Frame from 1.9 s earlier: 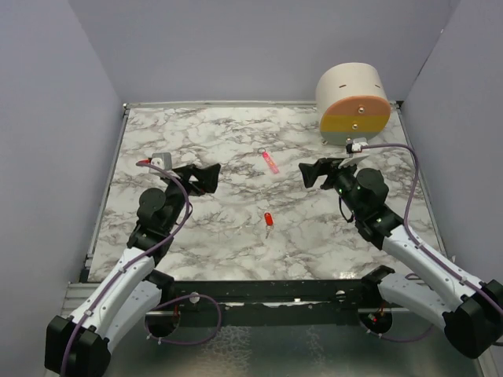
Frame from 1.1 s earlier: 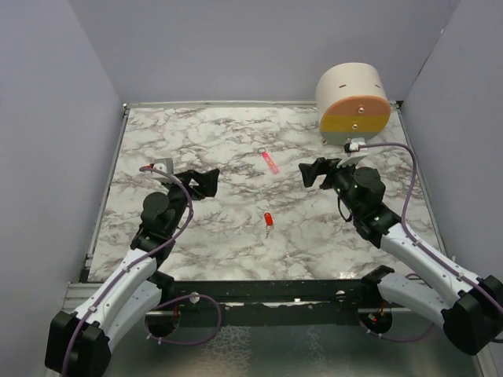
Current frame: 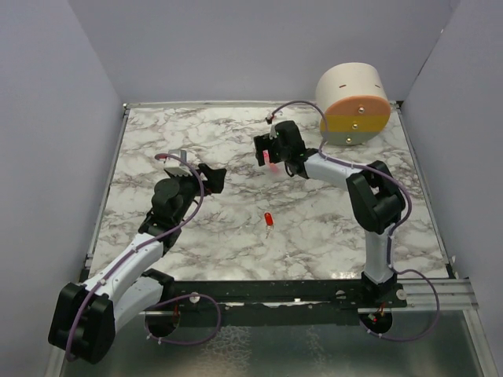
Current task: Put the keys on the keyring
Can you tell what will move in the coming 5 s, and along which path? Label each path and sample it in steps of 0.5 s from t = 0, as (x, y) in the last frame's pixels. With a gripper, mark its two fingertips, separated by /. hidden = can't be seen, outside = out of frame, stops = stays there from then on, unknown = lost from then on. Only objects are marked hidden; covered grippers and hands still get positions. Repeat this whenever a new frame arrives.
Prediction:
pink strap keyring: (270, 161) hidden hidden (271, 159) (274, 155) (276, 152) (277, 159) (276, 163) (276, 163) (276, 165) (277, 167)
robot's left gripper: (202, 169)/(225, 169) (202, 169)/(225, 169) (201, 169)/(224, 169) (201, 169)/(224, 169) (202, 171)/(225, 172) (210, 169)/(231, 174) (215, 167)/(234, 174) (219, 168)/(237, 176) (230, 165)/(249, 180) (244, 158)/(260, 177) (260, 150)/(272, 171)
robot's right gripper: (257, 156)/(279, 148) (264, 169)/(282, 162) (270, 170)/(281, 166) (275, 170)/(279, 168) (276, 154)/(281, 152) (280, 156)/(285, 154) (281, 161)/(286, 159) (281, 164)/(286, 162) (281, 164)/(286, 162) (281, 167)/(286, 164) (282, 169)/(287, 166)

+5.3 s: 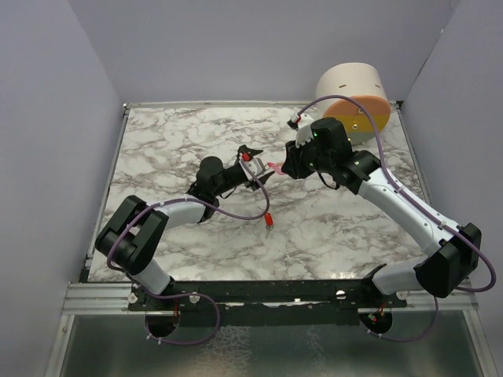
pink strap keyring: (277, 168) (277, 167) (277, 166) (274, 163) (269, 157) (247, 160) (220, 161) (212, 161) stops
robot's left gripper: (264, 152)/(274, 171) (271, 157)/(275, 165) (273, 165)/(274, 166) (276, 167)/(276, 168) (274, 171)/(275, 172) (261, 174)/(261, 174) (233, 168)/(233, 168) (227, 169)/(227, 169) stops
robot's right gripper: (282, 169)/(287, 167) (282, 169)/(287, 167) (282, 169)/(287, 167) (275, 164)/(280, 161) (251, 136)/(263, 131) (265, 146)/(284, 140) (275, 200)/(289, 196) (269, 223)/(279, 221) (266, 227)/(275, 225) (266, 226)/(273, 225) (266, 226)/(271, 225)

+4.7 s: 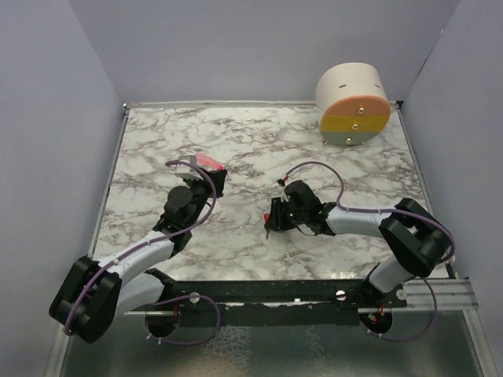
pink strap keyring: (210, 162) (210, 162) (210, 162) (209, 162) (209, 162) (209, 162) (208, 162) (207, 162) (208, 162) (212, 163) (221, 163)
key with red tag: (268, 224) (267, 224) (267, 224) (267, 225) (267, 225) (267, 225) (263, 225) (261, 219) (265, 209) (269, 202) (271, 199)
robot's left gripper: (224, 169)/(225, 169) (224, 170)/(224, 170) (224, 170)/(224, 170) (224, 169)/(224, 169) (224, 169)/(224, 169) (223, 169)/(224, 169) (222, 169)/(223, 169) (222, 169)/(222, 169) (222, 169)/(222, 169) (228, 172)/(228, 172) (235, 174)/(236, 174)
robot's right gripper: (265, 226)/(271, 225) (267, 226)/(270, 225) (268, 226)/(270, 225) (265, 215)/(269, 214) (266, 222)/(274, 220) (266, 228)/(273, 226) (264, 228)/(267, 227) (265, 222)/(266, 221) (265, 207)/(266, 206) (269, 193)/(270, 192) (270, 192)/(272, 191)

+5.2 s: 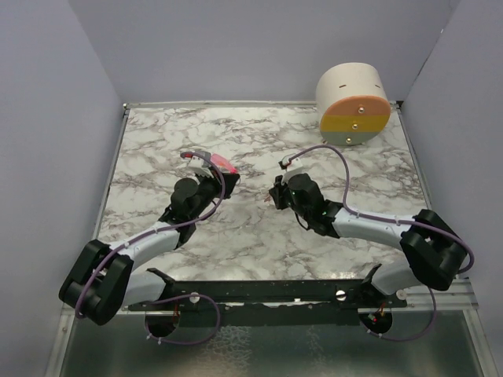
pink strap keyring: (224, 163) (226, 163) (229, 159) (229, 160) (228, 161) (232, 163) stops
key with red tag: (271, 198) (263, 196) (263, 192) (263, 192) (262, 193) (262, 193) (263, 192) stops
robot's left gripper: (238, 174)/(238, 174) (240, 172)/(241, 172) (244, 168)/(244, 168) (244, 169)/(245, 169) (243, 169)/(244, 169) (247, 171)/(248, 171) (250, 173)/(251, 173) stops
robot's right gripper: (270, 190)/(271, 190) (261, 187)/(262, 187) (255, 181)/(256, 181) stops

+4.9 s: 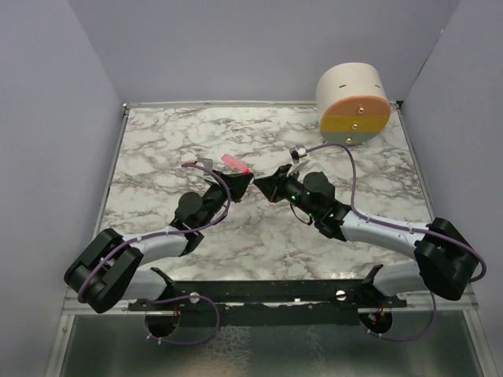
pink strap keyring: (236, 164) (236, 164) (235, 163) (235, 163) (239, 155) (249, 156) (250, 160) (252, 164) (254, 165) (256, 166) (257, 168)
key with red tag: (265, 189) (265, 189) (260, 188) (255, 187) (256, 181) (261, 186) (263, 191) (264, 195) (265, 195) (269, 193) (274, 189)
robot's left gripper: (252, 173)/(252, 173) (251, 172)/(252, 173) (251, 172)/(251, 172) (251, 172)/(251, 172) (255, 164)/(255, 164) (262, 171)/(262, 171) (264, 177)/(264, 177) (266, 178)/(266, 178) (267, 179)/(267, 179) stops
robot's right gripper: (254, 180)/(255, 180) (255, 179)/(256, 179) (259, 178)/(260, 177) (261, 176)/(263, 176) (264, 188)/(278, 181) (268, 206)/(281, 192) (266, 204)/(276, 191) (261, 201)/(269, 192) (262, 198)/(267, 192) (266, 192)/(268, 190) (272, 186)/(274, 184)

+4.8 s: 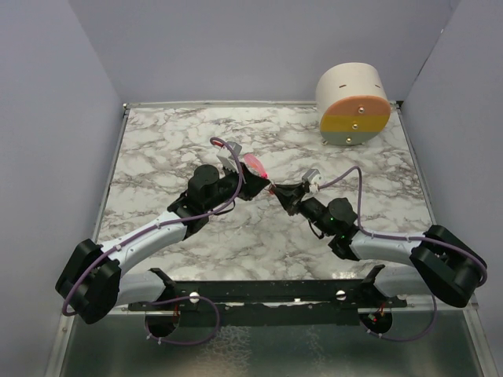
pink strap keyring: (256, 167) (259, 170) (261, 172) (267, 187) (269, 195) (266, 196) (263, 205) (261, 206) stops
key with red tag: (273, 190) (276, 187) (278, 186) (280, 186) (279, 184) (276, 183) (270, 189) (267, 191) (265, 194) (265, 197) (266, 200)
robot's left gripper: (269, 181)/(269, 181) (271, 185)/(271, 185) (272, 187)/(272, 187) (267, 186)/(275, 189) (242, 177)/(253, 181) (241, 178)/(251, 182) (247, 179)/(256, 184) (250, 184)/(260, 193) (252, 187)/(261, 199) (253, 189)/(261, 203) (261, 196)/(265, 204)
robot's right gripper: (271, 186)/(273, 185) (274, 184)/(276, 182) (275, 183)/(278, 181) (278, 182)/(280, 180) (276, 178)/(278, 176) (274, 181)/(276, 180) (268, 190)/(269, 188) (263, 189)/(263, 187) (263, 195)/(263, 193) (263, 199)/(263, 197) (263, 202)/(263, 199)

